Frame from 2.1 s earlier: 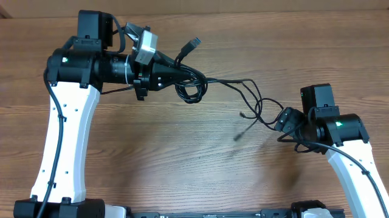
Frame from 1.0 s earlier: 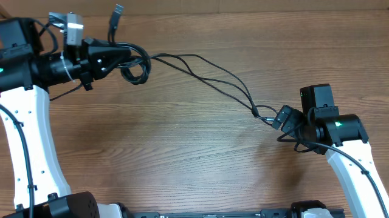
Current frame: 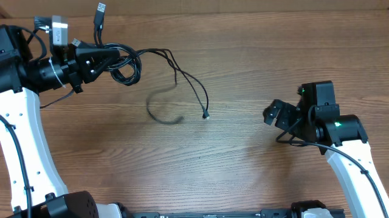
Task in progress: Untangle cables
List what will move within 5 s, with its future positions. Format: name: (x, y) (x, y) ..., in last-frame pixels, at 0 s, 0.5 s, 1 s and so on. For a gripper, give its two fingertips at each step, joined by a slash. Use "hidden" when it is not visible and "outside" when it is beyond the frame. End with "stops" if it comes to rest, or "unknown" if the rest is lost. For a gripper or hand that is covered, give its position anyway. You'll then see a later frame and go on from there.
tangled black cable bundle: (141, 70) (170, 94) (212, 121) (233, 131) (240, 138) (243, 141) (243, 131) (247, 115) (248, 112) (246, 116) (232, 120)
robot's left gripper: (119, 51)/(119, 51) (174, 74)/(174, 74) (225, 113)/(225, 113) (240, 119)/(240, 119) (248, 126)/(248, 127) (253, 109)/(244, 145) (218, 83)/(224, 110) (212, 78)/(213, 100) (230, 85)/(220, 116) (237, 106)/(236, 109) (227, 104)/(227, 104)
robot's right gripper: (265, 113)/(292, 125) (241, 121)/(262, 116) (241, 140)/(257, 119) (242, 152)/(252, 124) (245, 142)/(247, 136) (246, 139)/(246, 139) (249, 130)/(249, 130) (249, 110)/(249, 110) (248, 114)/(248, 114) (248, 117)/(248, 117) (245, 117)/(252, 110)

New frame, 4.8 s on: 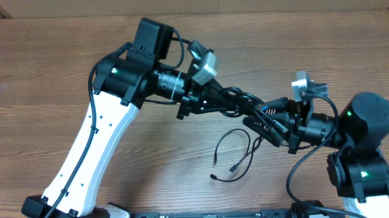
tangled black cable bundle: (243, 121) (216, 117) (210, 128) (220, 130) (218, 117) (209, 102) (213, 124) (222, 132) (222, 124) (221, 115) (226, 108)
robot's left gripper: (236, 105)/(236, 106) (203, 106)/(203, 107) (210, 122)/(210, 122) (225, 123)/(225, 123) (231, 112)/(231, 112) (211, 85)/(211, 85) (215, 117)/(215, 117) (230, 127)/(230, 128) (229, 125)/(229, 126) (211, 99)/(212, 99) (214, 90)/(214, 90)
robot's right gripper: (245, 119)/(247, 110) (251, 126)/(264, 119) (245, 137)/(254, 118) (248, 130)/(249, 129) (248, 135)/(248, 134) (248, 139)/(248, 138) (247, 138)/(257, 117) (246, 144)/(253, 125) (248, 135)/(248, 135) (249, 143)/(249, 143) (251, 150)/(251, 150)

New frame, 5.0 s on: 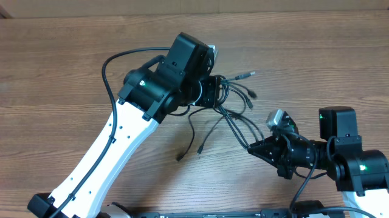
tangled black cable bundle: (226, 108) (217, 87) (227, 96) (238, 105) (232, 107) (210, 111) (217, 123) (240, 131) (242, 134) (243, 132) (242, 121)
robot's left gripper: (214, 90)/(214, 90) (200, 74)/(200, 74) (217, 89)/(217, 89) (231, 98)/(231, 98) (208, 81)/(208, 81) (187, 99)/(187, 99) (203, 114)/(203, 114) (237, 123)/(237, 124) (242, 124)/(242, 129) (235, 104)/(244, 140) (191, 83)/(219, 99)
robot's right gripper: (251, 150)/(251, 150) (251, 147)/(276, 145) (240, 125)/(258, 126) (254, 119)/(277, 132) (266, 130)/(291, 150) (252, 109)/(274, 125) (242, 119)/(259, 107) (242, 136)/(253, 116) (247, 128)/(247, 127) (250, 127)/(250, 127) (253, 105)/(253, 105)

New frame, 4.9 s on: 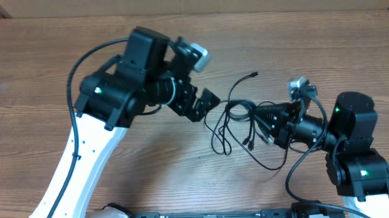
tangled black cable bundle: (243, 121) (241, 119) (239, 117) (236, 115) (232, 115) (232, 115) (231, 116) (221, 113) (218, 112) (228, 114) (237, 115)
robot's left gripper: (191, 83)/(218, 101) (198, 84)/(224, 102) (209, 87)/(224, 117) (218, 103)/(218, 103) (217, 103)/(217, 104) (215, 94)/(221, 114) (222, 106)/(222, 106) (213, 107)/(213, 107) (200, 99)/(201, 99) (216, 104)/(216, 104) (235, 109)/(235, 109)
robot's right gripper: (252, 110)/(252, 110) (256, 89)/(256, 89) (252, 96)/(252, 96) (248, 107)/(248, 106) (243, 102)/(243, 102) (243, 104)/(243, 104) (244, 108)/(243, 108) (241, 110)/(243, 108) (244, 107)/(250, 104) (242, 116)/(244, 105) (241, 119)/(244, 103)

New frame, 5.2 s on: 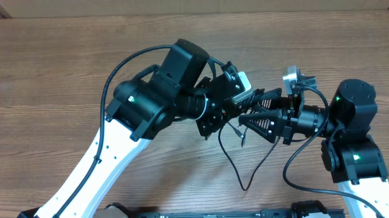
tangled black cable bundle: (241, 116) (241, 116) (236, 117) (205, 109) (216, 116) (226, 123) (230, 128) (232, 135) (234, 128) (237, 117) (237, 112)
robot's left gripper: (239, 114)/(239, 114) (241, 117)/(241, 117) (228, 108)/(228, 108) (196, 95)/(196, 96) (210, 114)/(210, 114) (215, 124)/(215, 124) (221, 123)/(221, 123) (219, 113)/(219, 125) (209, 92)/(224, 123) (210, 93)/(228, 110) (220, 93)/(236, 105)
robot's right gripper: (241, 117)/(244, 102) (242, 111)/(244, 105) (243, 110)/(243, 109) (242, 120)/(242, 120) (241, 116)/(246, 106) (241, 121)/(246, 108) (241, 130)/(242, 121) (241, 127)/(241, 127) (245, 115)/(245, 115) (252, 95)/(252, 95) (249, 94)/(249, 94)

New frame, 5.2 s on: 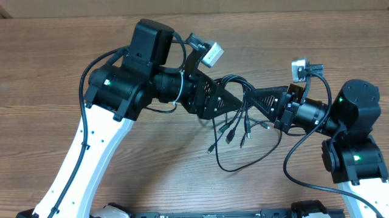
tangled black cable bundle: (237, 111) (234, 113) (232, 114) (230, 111) (225, 96) (218, 103) (224, 115) (231, 107) (230, 101) (224, 116) (234, 125)
robot's left gripper: (223, 92)/(241, 104) (232, 92)/(232, 92) (230, 97)/(230, 98) (232, 96)/(232, 97) (219, 73)/(220, 73) (213, 74)/(213, 74) (222, 98)/(222, 98) (230, 93)/(230, 93) (230, 69)/(230, 69) (222, 99)/(222, 99) (241, 118)/(241, 118)
robot's right gripper: (247, 94)/(247, 94) (245, 99)/(245, 99) (243, 107)/(247, 96) (244, 104)/(244, 104) (243, 110)/(243, 110) (241, 120)/(246, 106) (241, 114)/(250, 99) (245, 109)/(245, 109) (243, 129)/(243, 129) (240, 120)/(255, 102) (241, 110)/(257, 93)

